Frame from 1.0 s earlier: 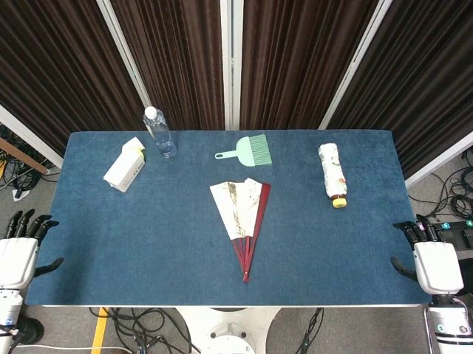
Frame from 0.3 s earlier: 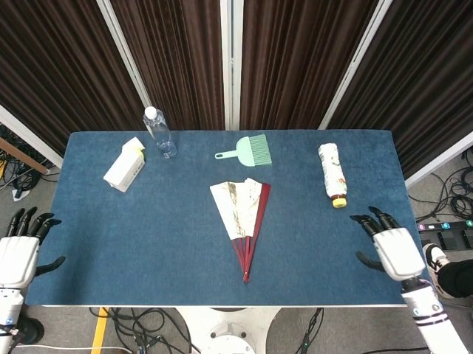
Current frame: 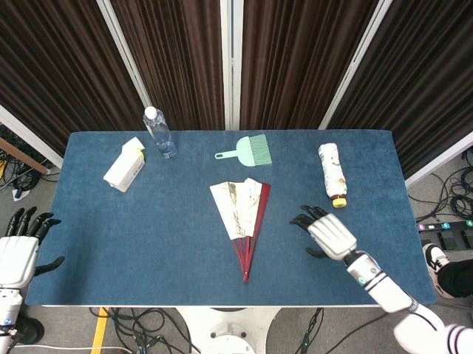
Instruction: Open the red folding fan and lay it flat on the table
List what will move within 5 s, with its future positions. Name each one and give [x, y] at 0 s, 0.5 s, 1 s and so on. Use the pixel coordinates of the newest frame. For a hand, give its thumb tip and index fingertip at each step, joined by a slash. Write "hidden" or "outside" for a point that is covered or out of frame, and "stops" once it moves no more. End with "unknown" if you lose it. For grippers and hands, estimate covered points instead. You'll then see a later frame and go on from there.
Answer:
red folding fan: [242, 218] [242, 218] [240, 218] [242, 218] [243, 207] [231, 189] [209, 178] [201, 173] [198, 176] [214, 182] [217, 185]
left robot hand: [64, 257]/[61, 221] [64, 256]/[61, 220] [66, 255]/[63, 219] [77, 247]/[75, 210] [112, 233]/[110, 193] [162, 220]/[159, 179] [200, 206]/[194, 170] [208, 192]/[198, 164] [197, 190]/[188, 171] [155, 195]/[160, 186] [148, 198]/[146, 187]
right robot hand: [306, 249]/[290, 223] [268, 235]/[253, 216] [254, 233]/[239, 218] [245, 228]/[232, 217] [240, 214]/[227, 204] [231, 196]/[215, 183] [212, 186]/[196, 169] [206, 181]/[190, 164] [202, 184]/[186, 169] [222, 191]/[208, 176] [257, 204]/[242, 188]

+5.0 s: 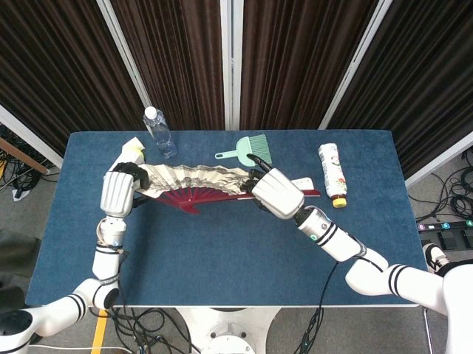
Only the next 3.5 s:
red folding fan: [217, 185] [222, 193] [227, 195] [233, 199] [238, 205] [242, 206] stops
left robot hand: [148, 198]/[146, 187] [153, 204]/[152, 194] [153, 204]/[152, 195] [157, 208]/[160, 196] [167, 210]/[176, 190] [175, 211]/[186, 186] [153, 216]/[158, 185] [95, 225]/[87, 185]
right robot hand: [257, 204]/[242, 188] [267, 212]/[253, 201] [277, 216]/[263, 205] [280, 223]/[267, 212] [281, 226]/[267, 213] [286, 231]/[267, 212] [315, 235]/[301, 210] [370, 235]/[366, 195]

